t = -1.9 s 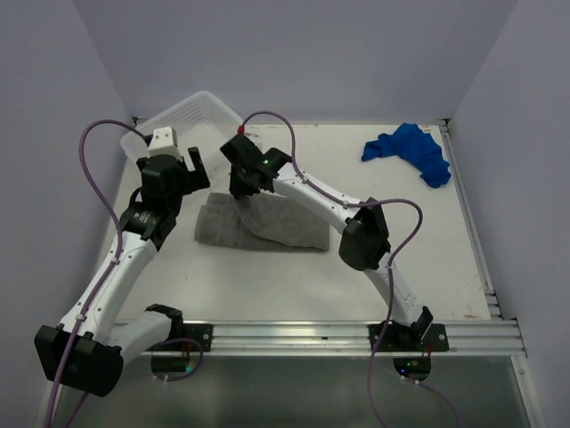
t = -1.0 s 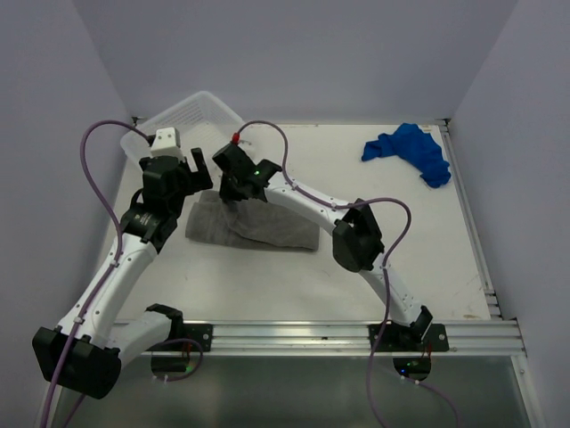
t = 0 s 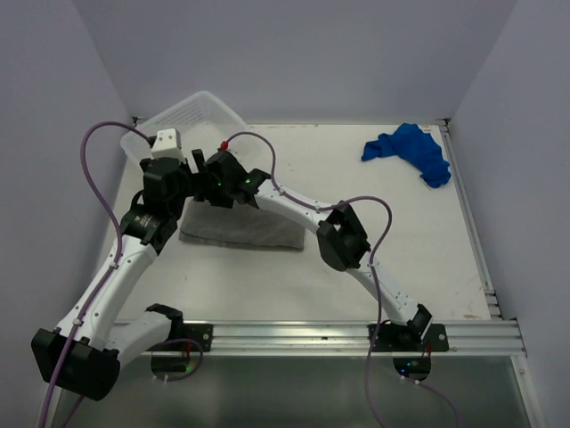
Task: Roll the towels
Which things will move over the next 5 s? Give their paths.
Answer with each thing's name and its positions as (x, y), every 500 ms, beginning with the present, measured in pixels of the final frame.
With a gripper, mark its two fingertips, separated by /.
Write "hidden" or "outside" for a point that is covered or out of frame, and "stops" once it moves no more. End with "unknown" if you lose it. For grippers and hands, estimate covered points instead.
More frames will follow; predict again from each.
grey towel: (244, 220) (244, 220) (244, 220) (244, 220) (245, 221) (249, 226) (259, 234) (262, 237) (265, 240) stops
robot's left gripper: (174, 174)/(206, 168) (174, 174)/(207, 169) (203, 182)/(233, 179) (212, 212)/(239, 206) (212, 232)/(238, 226) (214, 237)/(240, 230) (221, 250)/(246, 243) (222, 242)/(250, 236) (231, 220)/(261, 216) (266, 206)/(296, 207) (299, 205)/(327, 209)
robot's right gripper: (196, 199)/(212, 203) (265, 177)/(281, 183) (300, 238)/(315, 244) (293, 236)/(307, 242) (292, 238)/(307, 245) (298, 244)/(302, 246) (312, 252)/(315, 252) (315, 255)/(318, 256) (317, 257)/(321, 258) (317, 256)/(329, 258) (324, 259)/(332, 261)

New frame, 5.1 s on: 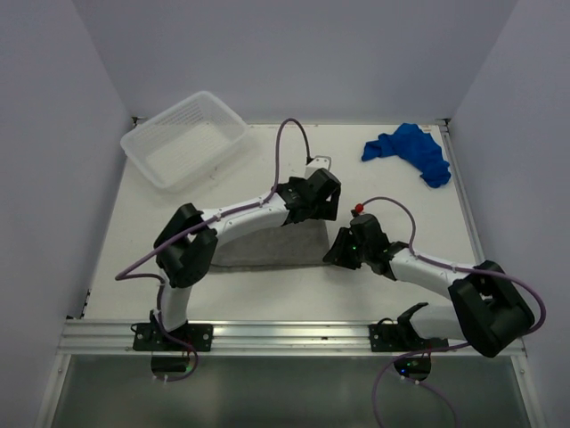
robot's left gripper: (302, 206)/(330, 210) (308, 208)/(336, 213) (310, 204)/(336, 210) (309, 207)/(331, 211) (309, 214)/(326, 217) (310, 213)/(324, 216) (310, 211)/(329, 213) (316, 203)/(334, 204) (320, 204)/(327, 204) (315, 207)/(324, 208) (311, 200)/(327, 201)

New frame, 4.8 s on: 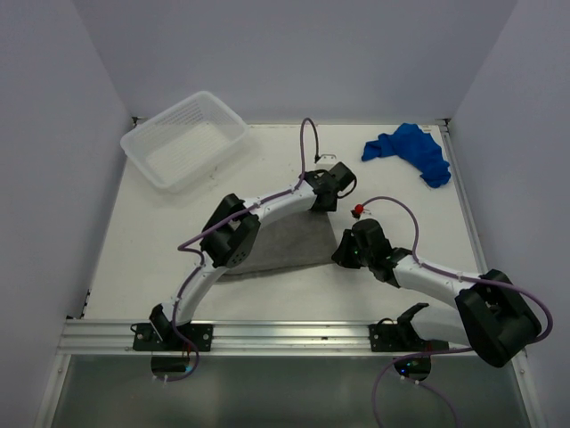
robot's left gripper: (311, 205)/(325, 206) (317, 195)/(334, 195) (315, 210)/(331, 210) (318, 212)/(326, 212) (321, 212)/(323, 212) (320, 210)/(322, 210) (329, 202)/(330, 202) (322, 201)/(324, 201) (316, 205)/(317, 205) (309, 208)/(311, 208) (307, 209)/(308, 209)
robot's right gripper: (333, 257)/(336, 257) (333, 256)/(335, 256) (333, 256)/(335, 256) (335, 256)/(337, 256) (335, 256)/(338, 256) (337, 253)/(339, 253) (343, 250)/(345, 250) (336, 251)/(338, 250) (325, 255)/(327, 254) (322, 257)/(324, 256) (313, 257)/(326, 254)

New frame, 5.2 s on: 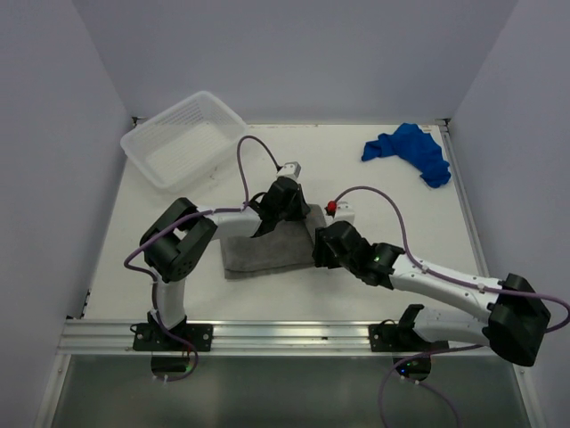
robot's left gripper: (307, 209)/(308, 209) (307, 208)/(308, 208) (307, 208)/(308, 208) (305, 209)/(306, 209) (291, 200)/(310, 200) (311, 191)/(331, 191) (302, 212)/(321, 213) (302, 210)/(321, 211) (306, 212)/(312, 213) (318, 215)/(321, 215) (321, 213)/(323, 213)
robot's right gripper: (314, 253)/(328, 251) (330, 239)/(344, 242) (324, 248)/(337, 252) (321, 251)/(328, 253) (324, 251)/(325, 251) (324, 250)/(325, 250) (324, 250)/(325, 250) (321, 248)/(323, 248) (318, 249)/(320, 249) (332, 245)/(334, 245) (332, 249)/(334, 248)

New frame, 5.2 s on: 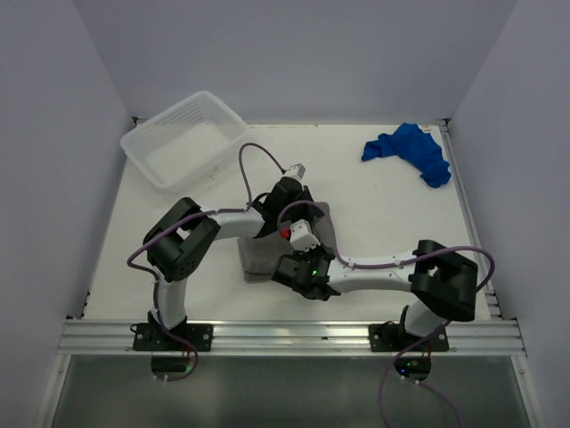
robot's left gripper: (319, 213)/(321, 213) (312, 217)/(314, 216) (311, 217)/(313, 217) (308, 216)/(310, 216) (307, 216)/(309, 216) (307, 216)/(309, 216) (305, 215)/(307, 215) (297, 211)/(305, 210) (296, 201)/(304, 200) (304, 205)/(310, 204) (300, 219)/(305, 218)
robot's right gripper: (327, 250)/(329, 249) (321, 253)/(322, 252) (316, 255)/(318, 253) (305, 256)/(320, 247) (320, 241)/(336, 243) (313, 251)/(327, 253) (319, 251)/(322, 252) (317, 249)/(320, 248) (318, 251)/(321, 250) (312, 254)/(314, 253) (309, 257)/(314, 254)

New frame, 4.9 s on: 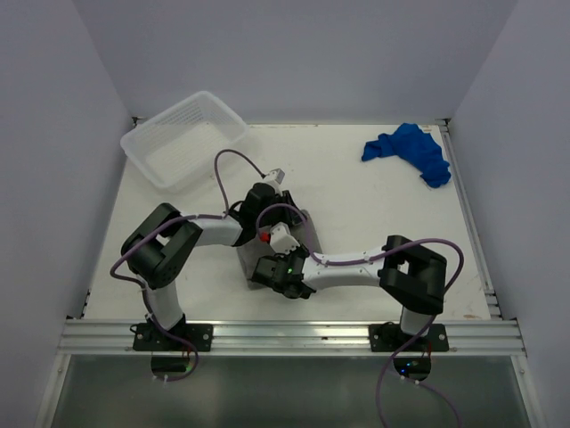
grey towel: (280, 250) (280, 250) (278, 253) (277, 256) (278, 258) (279, 259) (278, 263) (277, 266) stops
robot's left gripper: (300, 219)/(306, 218) (299, 220)/(304, 220) (297, 222)/(302, 222) (294, 225)/(299, 225) (293, 225)/(298, 224) (290, 215)/(296, 215) (292, 228)/(298, 228) (291, 236)/(296, 236) (291, 236)/(296, 236) (290, 236)/(295, 236) (286, 219)/(293, 219)
robot's right gripper: (311, 256)/(313, 254) (304, 257)/(323, 250) (309, 250)/(332, 253) (303, 259)/(314, 262) (309, 260)/(313, 260) (308, 262)/(313, 261) (300, 266)/(304, 263) (294, 270)/(312, 261) (297, 255)/(321, 255) (295, 267)/(306, 268) (299, 268)/(309, 267)

